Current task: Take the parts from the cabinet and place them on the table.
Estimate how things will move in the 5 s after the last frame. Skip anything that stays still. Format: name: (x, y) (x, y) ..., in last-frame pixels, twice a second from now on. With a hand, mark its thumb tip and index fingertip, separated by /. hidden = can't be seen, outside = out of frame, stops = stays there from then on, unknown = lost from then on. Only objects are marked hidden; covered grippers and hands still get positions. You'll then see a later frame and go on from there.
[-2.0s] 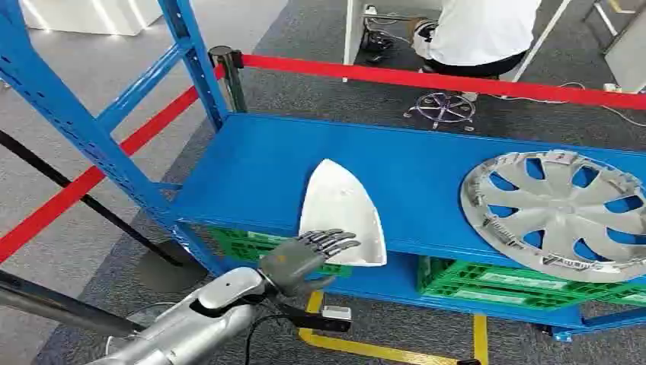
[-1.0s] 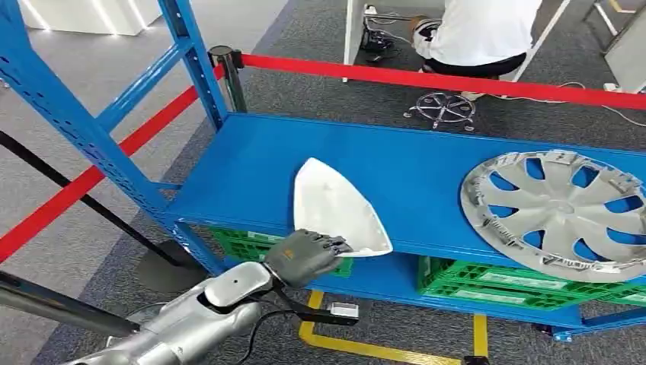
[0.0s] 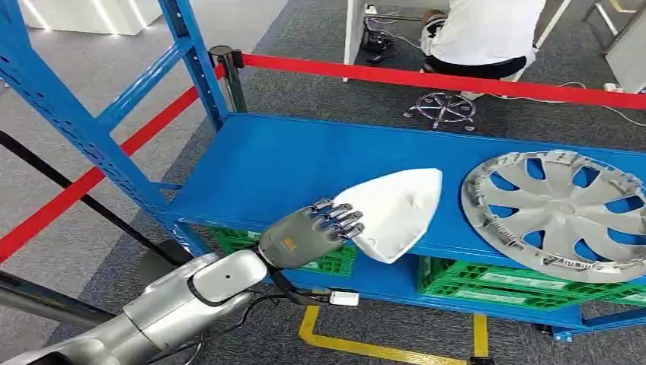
white curved plastic part: (390, 213) (401, 229) (409, 260) (412, 238) (409, 253) (411, 248) (413, 242) (414, 237) (416, 236) (415, 244) (415, 232)
left robot hand: (351, 234)/(363, 227) (353, 235)/(365, 228) (351, 235)/(364, 226) (353, 235)/(364, 227) (349, 230)/(361, 221) (349, 227)/(361, 217) (348, 224)/(361, 213) stops

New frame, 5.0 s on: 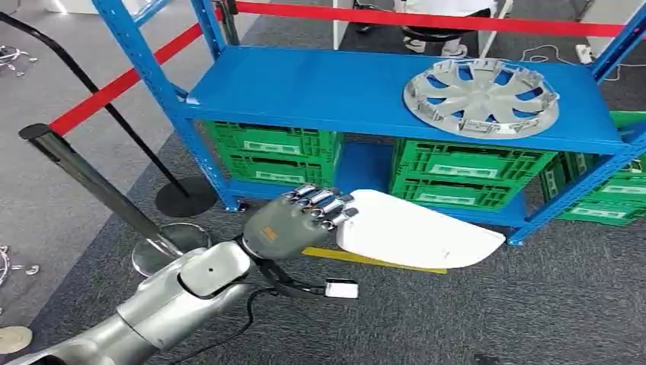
white curved plastic part: (415, 232) (415, 244) (399, 241) (382, 238) (359, 231) (348, 229) (344, 216) (334, 197) (319, 190) (313, 188) (310, 187)
left robot hand: (347, 222)/(357, 212) (350, 224)/(362, 214) (335, 224)/(347, 214) (318, 224)/(330, 213) (296, 222)/(307, 211) (285, 221)/(295, 211) (275, 209)/(285, 199) (260, 189)/(272, 179) (244, 177)/(258, 167) (241, 175)/(254, 164) (240, 173)/(253, 163)

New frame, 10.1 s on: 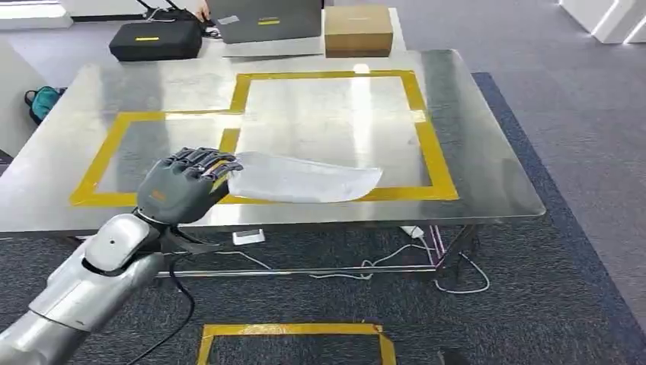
white curved plastic part: (302, 178) (303, 177) (299, 173) (294, 170) (284, 166) (250, 164) (216, 162) (193, 160) (185, 160) (178, 159) (174, 160)
left robot hand: (233, 179)/(243, 167) (232, 179)/(242, 166) (230, 179)/(240, 165) (229, 178)/(237, 163) (222, 177)/(229, 161) (193, 177)/(197, 161) (165, 177)/(165, 161) (144, 178)/(142, 161) (134, 180)/(132, 164) (124, 182)/(123, 165) (116, 182)/(115, 161)

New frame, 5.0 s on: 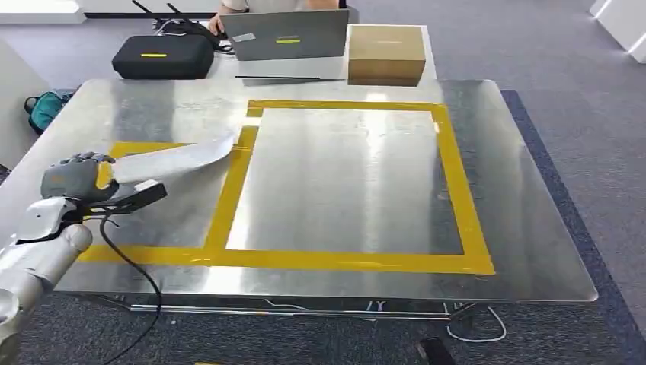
white curved plastic part: (174, 160) (176, 167) (178, 154) (181, 141) (187, 126) (202, 105) (213, 88) (229, 74) (230, 57) (236, 42) (245, 32)
left robot hand: (116, 182)/(115, 161) (115, 190)/(81, 145) (117, 188)/(82, 150) (119, 186)/(83, 154) (122, 185)/(86, 158) (132, 184)/(97, 157) (134, 184)/(100, 158) (113, 198)/(76, 172) (87, 223)/(47, 201) (75, 238)/(34, 218) (56, 267)/(16, 249)

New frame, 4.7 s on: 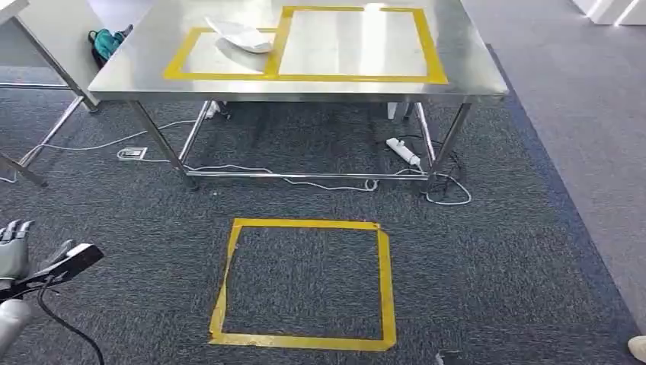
white curved plastic part: (240, 36) (248, 30) (251, 27) (253, 25) (254, 23) (277, 20) (351, 20) (422, 21) (523, 36) (610, 48) hidden
left robot hand: (73, 242)/(32, 222) (44, 284)/(5, 267) outside outside outside outside outside outside outside outside outside

